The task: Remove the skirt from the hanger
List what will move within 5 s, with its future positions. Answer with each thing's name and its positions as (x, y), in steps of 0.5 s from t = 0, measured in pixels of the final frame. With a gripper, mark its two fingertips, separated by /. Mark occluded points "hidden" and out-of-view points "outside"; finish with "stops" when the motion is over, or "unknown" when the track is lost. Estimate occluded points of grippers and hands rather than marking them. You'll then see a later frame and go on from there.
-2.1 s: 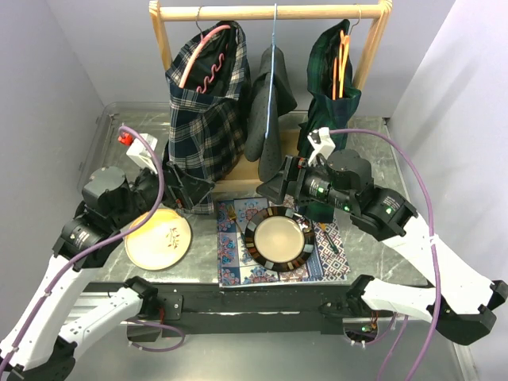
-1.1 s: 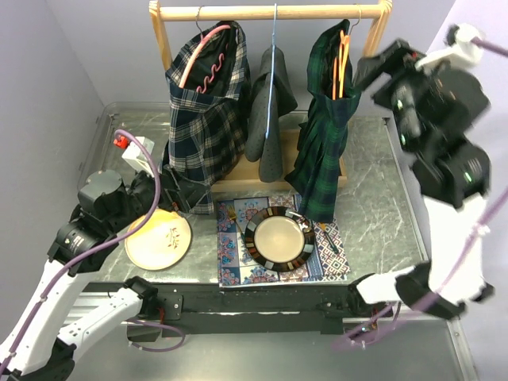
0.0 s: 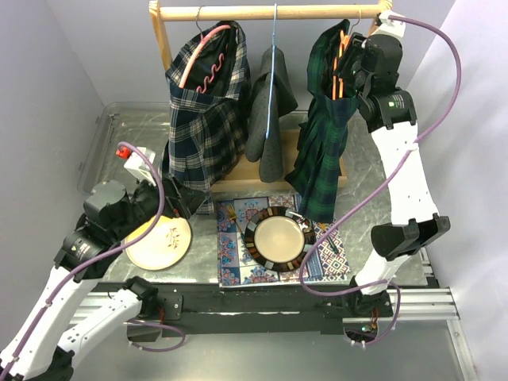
green plaid skirt: (324, 127) (324, 127) (324, 124) (327, 120) (335, 144) (332, 202) (339, 191) (341, 176) (338, 168) (328, 168) (311, 197)
orange plastic hanger: (342, 62) (342, 62) (341, 59) (345, 58) (354, 82) (360, 145) (370, 146) (373, 141) (377, 134) (385, 137) (385, 192)
robot's left gripper: (187, 186)/(209, 190) (189, 184)/(211, 188) (191, 182)/(214, 186) (190, 171)/(213, 176) (186, 152)/(211, 157) (215, 155)/(237, 165) (300, 205)/(325, 234) (320, 225)/(348, 255) (314, 243)/(314, 243) (270, 229)/(270, 229) (242, 209)/(242, 209)
robot's right gripper: (340, 57)/(356, 63) (338, 54)/(351, 59) (343, 52)/(344, 52) (348, 40)/(349, 40) (355, 69)/(356, 70) (364, 136)/(365, 136) (376, 132)/(377, 133) (382, 129)/(382, 130) (381, 124)/(381, 125) (396, 106)/(396, 107) (404, 163)/(404, 163)

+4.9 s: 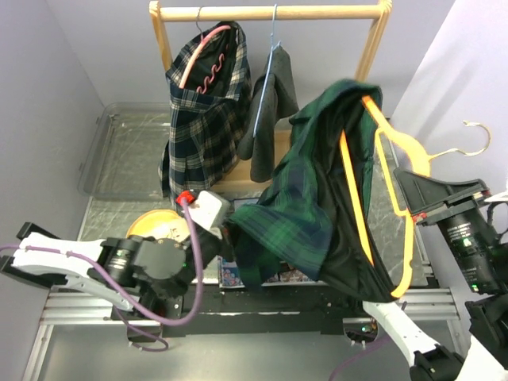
green plaid skirt: (317, 200) (281, 182) (255, 164) (203, 145) (191, 145) (175, 165) (132, 163) (114, 159) (90, 155) (108, 155) (198, 192)
orange plastic hanger: (387, 190) (374, 196) (369, 195) (355, 188) (351, 200) (375, 230) (345, 266) (341, 281) (355, 245) (356, 241) (348, 246)
robot's left gripper: (248, 212)/(248, 212) (224, 180)/(224, 180) (193, 138)/(193, 138) (134, 66)/(134, 66) (93, 64)/(93, 64) (67, 64)/(67, 64) (42, 49)/(42, 49) (50, 51)/(50, 51) outside (75, 62)/(75, 62) (125, 89)/(125, 89)
robot's right gripper: (400, 163)/(400, 164) (383, 170)/(383, 170) (378, 170)/(379, 170) (366, 172)/(367, 172) (375, 208)/(375, 208) (404, 233)/(404, 232) (365, 267)/(366, 266) (352, 271)/(353, 270) (373, 239)/(373, 238) (378, 234)/(378, 233) (368, 245)/(368, 244)

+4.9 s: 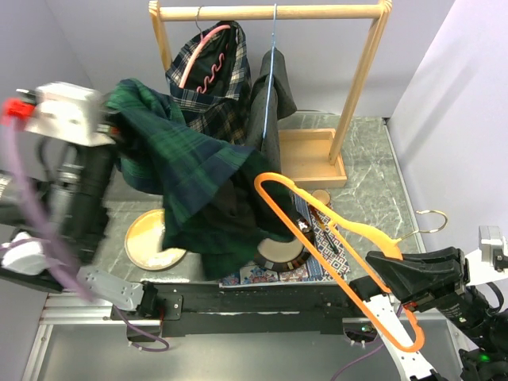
green plaid skirt: (203, 187) (176, 213) (153, 221) (162, 214) (158, 208) (158, 208) (160, 206) (164, 212) (172, 214) (173, 215) (174, 211)
orange plastic hanger: (349, 249) (342, 231) (341, 219) (346, 203) (330, 194) (339, 144) (340, 111) (335, 85) (321, 70) (324, 70) (319, 70)
robot's left gripper: (131, 85)/(131, 85) (157, 146)/(157, 146) (112, 139)/(112, 139) (145, 126)/(145, 126) (120, 122)/(120, 122) (121, 123)/(121, 123) (118, 124)/(118, 124) (127, 129)/(127, 129) (135, 136)/(135, 136) (137, 138)/(137, 138) (140, 129)/(140, 129)
robot's right gripper: (368, 244)/(368, 243) (356, 221)/(356, 221) (353, 203)/(353, 203) (372, 187)/(372, 187) (343, 192)/(343, 192) (341, 118)/(342, 118) (347, 89)/(348, 89) (335, 66)/(336, 66) (324, 42)/(325, 42) (304, 53)/(323, 58) (291, 114)/(319, 108)

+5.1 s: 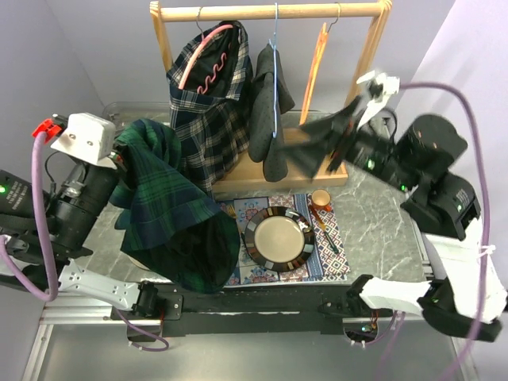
green plaid skirt: (175, 210) (184, 223) (196, 230) (241, 219) (216, 208) (174, 186) (166, 187) (156, 179) (131, 166) (98, 149) (79, 119)
robot's left gripper: (145, 128)/(145, 128) (172, 135)/(172, 135) (181, 138)/(208, 156) (157, 100)/(201, 113) (82, 126)/(122, 116) (98, 171)/(136, 181) (130, 182)/(161, 204) (142, 172)/(172, 193) (146, 177)/(148, 177) (97, 141)/(99, 141) (54, 75)/(56, 74)
robot's right gripper: (270, 145)/(290, 126) (168, 213)/(187, 181) (191, 223)/(191, 223) (245, 206)/(245, 206) (225, 190)/(225, 190) (158, 144)/(158, 144) (145, 144)/(145, 144) (124, 157)/(124, 157) (115, 169)/(115, 169) (101, 167)/(126, 154) (190, 212)/(202, 190)

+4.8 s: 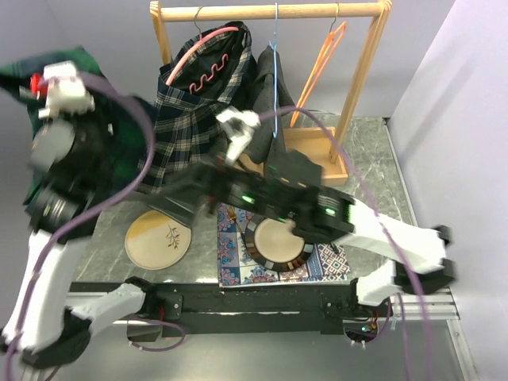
green plaid skirt: (79, 129) (78, 103) (102, 127) (126, 149) (133, 151) stops
robot's left gripper: (74, 97)/(77, 96) (60, 57)/(62, 56) (99, 95)/(101, 94) (129, 129)/(130, 128) (147, 131)/(149, 130) (101, 109)/(124, 94) (99, 169)/(112, 156) (108, 171)/(126, 153) (112, 146)/(136, 133) (139, 164)/(163, 161) (170, 168)/(189, 182)
robot's right gripper: (148, 199)/(167, 180) (246, 203)/(251, 181) (239, 206)/(249, 184) (258, 199)/(266, 180) (266, 192)/(277, 174) (265, 195)/(277, 179) (275, 192)/(291, 185) (284, 171)/(309, 171) (286, 91)/(310, 96) (267, 81)/(287, 83) (270, 81)/(276, 82)

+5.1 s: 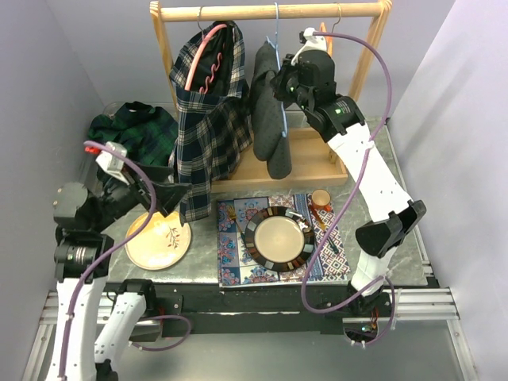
grey dotted skirt: (271, 111) (274, 106) (288, 113) (287, 150) (271, 157) (276, 155) (275, 152) (279, 150) (246, 141) (186, 129) (122, 124)
blue wire hanger: (278, 78) (287, 71) (302, 81) (302, 120) (286, 125) (286, 125) (290, 123) (296, 120) (294, 130) (294, 135) (298, 127)
robot's left gripper: (173, 168)/(191, 182) (209, 164)/(228, 179) (225, 150)/(246, 168) (254, 159)/(272, 181) (279, 177)/(295, 205) (280, 181)/(299, 209) (285, 189)/(285, 189) (273, 186)/(273, 186) (227, 122)/(227, 122) (107, 31)/(107, 31) outside
robot's right gripper: (272, 81)/(273, 81) (282, 71)/(282, 71) (296, 82)/(296, 82) (295, 122)/(295, 122) (277, 127)/(277, 127) (276, 127)/(276, 127) (282, 125)/(282, 125) (290, 121)/(290, 121) (288, 137)/(288, 137) (291, 139)/(291, 139) (291, 132)/(291, 132)

